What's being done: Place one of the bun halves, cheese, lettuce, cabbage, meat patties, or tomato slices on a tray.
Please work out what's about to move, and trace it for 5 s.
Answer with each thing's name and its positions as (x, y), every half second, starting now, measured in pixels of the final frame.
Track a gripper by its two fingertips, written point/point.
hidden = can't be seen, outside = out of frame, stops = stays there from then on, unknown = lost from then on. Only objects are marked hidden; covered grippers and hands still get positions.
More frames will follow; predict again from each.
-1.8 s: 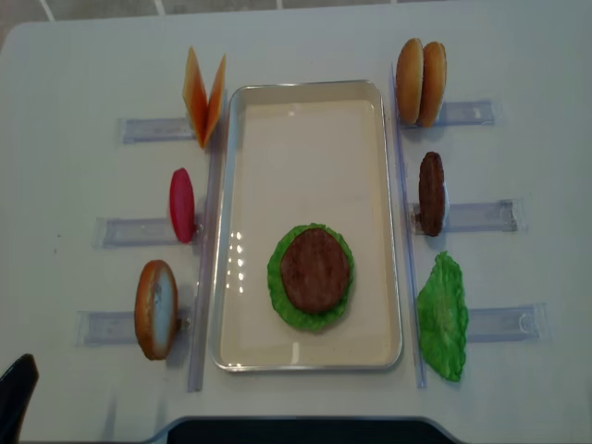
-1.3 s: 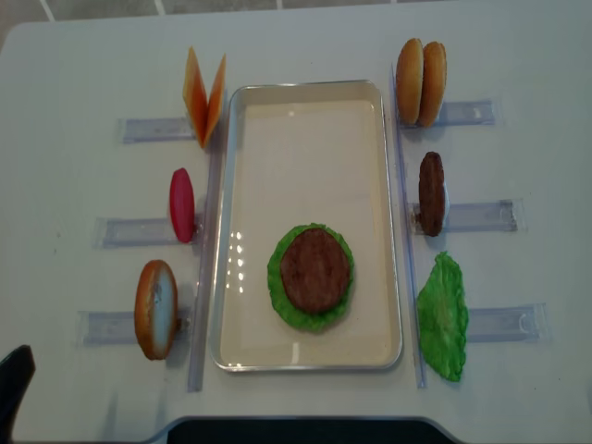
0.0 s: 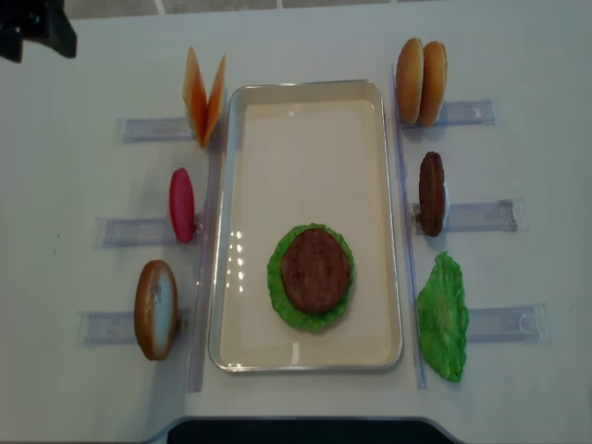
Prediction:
black robot gripper: (18, 62)/(73, 57) (68, 45)/(113, 41) (111, 43)/(152, 41) (153, 43)/(195, 45) (191, 58)/(232, 63) (204, 81)/(244, 87) (204, 92)/(243, 99) (203, 96)/(242, 104) (206, 99)/(237, 107) (212, 101)/(230, 107) (214, 100)/(225, 105)

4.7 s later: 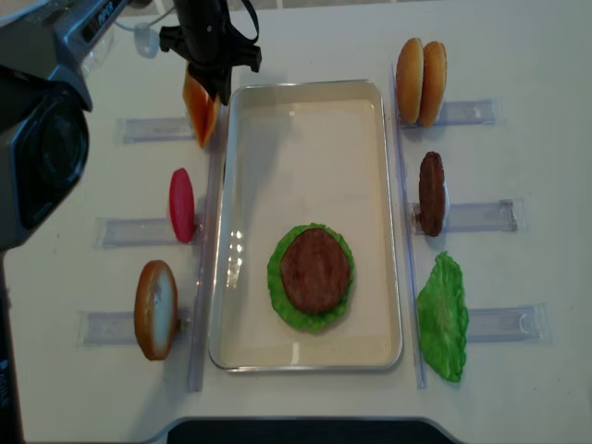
orange cheese slice: (213, 102) (211, 100) (217, 85) (229, 55) (218, 91) (242, 136) (270, 178) (305, 205) (310, 222) (313, 236) (316, 248)
black robot gripper: (215, 101)/(226, 105) (213, 98)/(224, 103) (208, 71)/(219, 77) (218, 40)/(230, 46) (205, 81)/(218, 87) (228, 132)/(241, 134) (254, 177)/(268, 176) (289, 206)/(304, 203) (294, 225)/(308, 221) (298, 237)/(312, 234) (302, 249)/(315, 245)

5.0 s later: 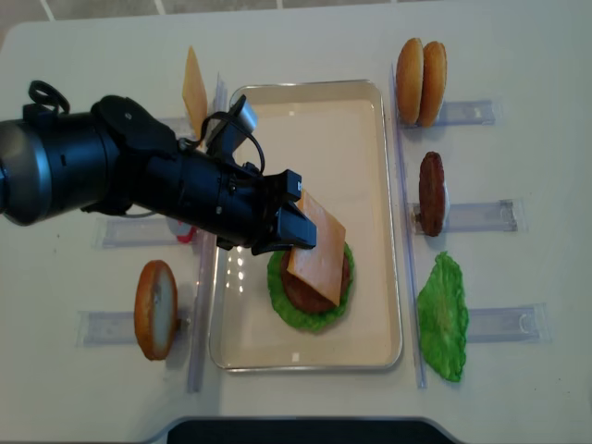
orange cheese slice: (316, 248) (317, 252) (316, 254) (313, 258) (311, 261) (308, 264) (307, 266) stops
black robot gripper: (302, 249)/(315, 245) (302, 252)/(315, 250) (300, 253)/(314, 251) (292, 258)/(317, 251) (284, 262)/(318, 252) (278, 267)/(318, 254) (270, 266)/(310, 254) (262, 264)/(299, 253) (220, 233)/(262, 231) (179, 195)/(226, 203) (145, 163)/(192, 167)

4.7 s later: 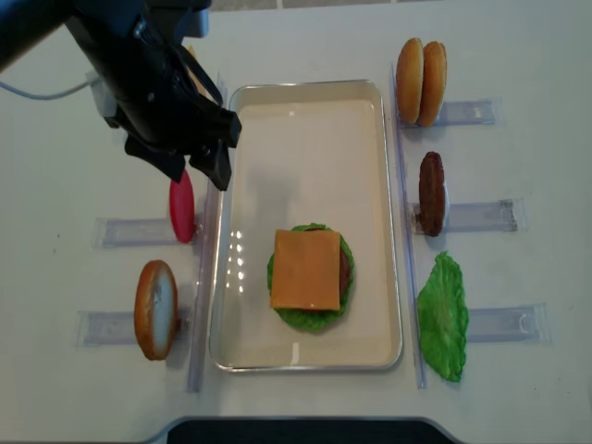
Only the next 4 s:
black robot gripper: (178, 182)/(225, 191) (126, 152)/(173, 154) (61, 145)/(107, 140) (25, 141)/(75, 132) (12, 208)/(54, 200) (4, 293)/(35, 287) (0, 355)/(27, 351) (0, 358)/(23, 354) (0, 357)/(22, 353)

